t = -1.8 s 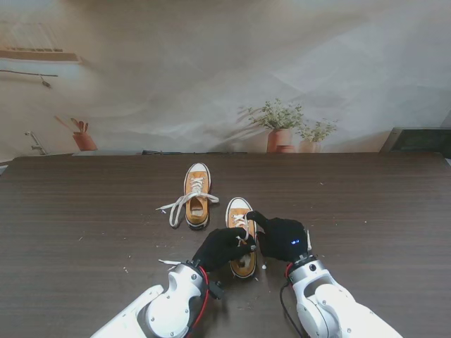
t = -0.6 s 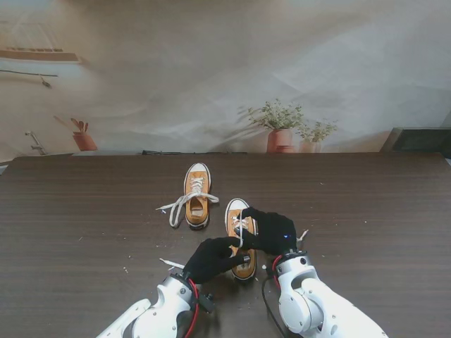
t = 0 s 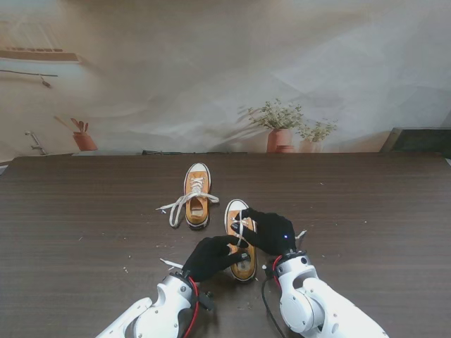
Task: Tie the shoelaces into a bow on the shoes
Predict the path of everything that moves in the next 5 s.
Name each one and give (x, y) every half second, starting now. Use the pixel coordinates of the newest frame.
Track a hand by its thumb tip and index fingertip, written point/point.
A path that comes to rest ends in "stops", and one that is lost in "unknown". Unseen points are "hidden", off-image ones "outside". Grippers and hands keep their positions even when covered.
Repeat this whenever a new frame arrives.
left hand: (248, 256)/(247, 245) (230, 257)/(230, 245) (215, 236)/(208, 226) (201, 265)/(196, 254) (200, 289)/(197, 285) (217, 282)/(218, 292) (225, 261)/(233, 276) (225, 251)/(233, 256) (227, 245)/(231, 237) (228, 242)/(231, 229) (231, 245)/(233, 228)
right hand: (232, 226)/(237, 217) (240, 228)/(240, 221) (239, 235)/(237, 227) (242, 234)/(239, 228) (244, 233)/(241, 228) (243, 234)/(240, 228) (242, 235)/(240, 229) (240, 236)/(238, 230) (238, 239)/(236, 232) (235, 242)/(236, 235) (231, 243)/(236, 235)

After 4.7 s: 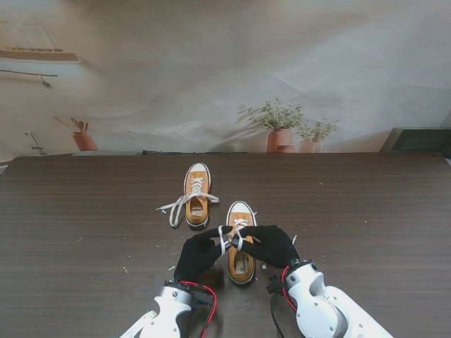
left hand: (230, 244)/(232, 228) (232, 246)/(234, 227) (232, 249)/(236, 229) (232, 252)/(237, 230) (233, 254)/(235, 229) (234, 254)/(233, 231) (235, 253)/(231, 233) (234, 250)/(230, 236) (232, 249)/(229, 239) stops
right hand: (233, 242)/(235, 235) (230, 244)/(237, 235) (226, 247)/(235, 238) (223, 250)/(233, 239) (227, 249)/(235, 237) (233, 249)/(236, 237) (237, 250)/(239, 238) (240, 255)/(239, 240) (241, 266)/(239, 244) stops

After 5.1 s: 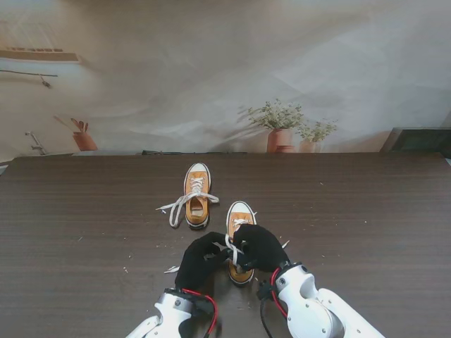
left hand: (231, 251)/(229, 240) (230, 250)/(228, 237) (231, 251)/(230, 240) (226, 252)/(226, 243) (220, 252)/(220, 245) (212, 252)/(211, 246) (206, 246)/(205, 242) (207, 241)/(205, 237) (203, 244)/(201, 239) (211, 250)/(211, 238) (226, 255)/(227, 240)
right hand: (240, 268)/(237, 245) (239, 268)/(236, 244) (239, 268)/(236, 244) (237, 265)/(235, 246) (236, 261)/(235, 248) (239, 258)/(239, 249) (242, 252)/(245, 245) (254, 246)/(257, 239) (267, 244)/(269, 238) stops

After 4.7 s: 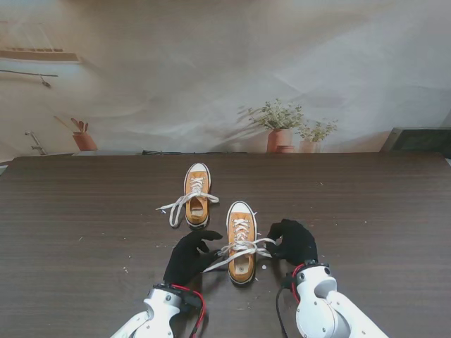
left hand: (219, 253)/(222, 237) (231, 256)/(231, 242) (231, 254)/(230, 245) (229, 251)/(228, 246) (220, 249)/(218, 244) (210, 247)/(208, 243) (203, 248)/(200, 244) (195, 247)/(192, 244) (185, 243)/(182, 237) (176, 247)/(172, 237) (168, 259)/(164, 244)
right hand: (267, 245)/(270, 239) (266, 245)/(269, 239) (265, 246)/(268, 240) (264, 246)/(268, 241) (265, 246)/(268, 241) (268, 246)/(271, 240) (273, 245)/(277, 239) (278, 244)/(282, 239) (278, 245)/(280, 230) (263, 250)/(263, 223) (243, 258)/(240, 222)

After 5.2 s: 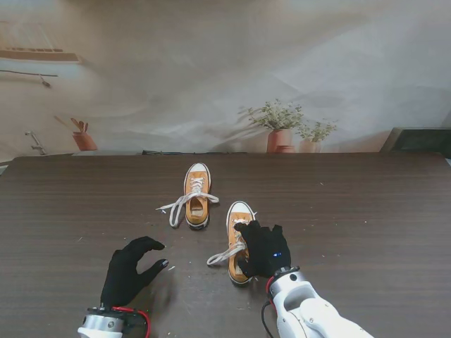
orange canvas sneaker: (241, 244) (241, 244) (243, 243) (243, 224) (247, 206) (245, 202) (240, 201) stops
white shoelace: (241, 245) (241, 245) (243, 243) (243, 217) (247, 198) (245, 195) (241, 195) (240, 198) (239, 200) stops
left hand: (168, 263)/(165, 247) (174, 265)/(171, 247) (173, 263)/(170, 246) (173, 263)/(170, 246) (182, 260)/(179, 245) (186, 260)/(183, 244) (189, 260)/(186, 244) (187, 266)/(186, 246) (185, 272)/(185, 248) (185, 278)/(186, 249) (193, 285)/(194, 251)
right hand: (240, 263)/(235, 227) (242, 259)/(233, 226) (245, 258)/(234, 232) (245, 229)/(236, 209) (249, 208)/(240, 190) (245, 206)/(237, 186) (240, 207)/(233, 185) (245, 221)/(239, 193) (251, 235)/(246, 202) (260, 254)/(257, 215) (279, 281)/(275, 245)

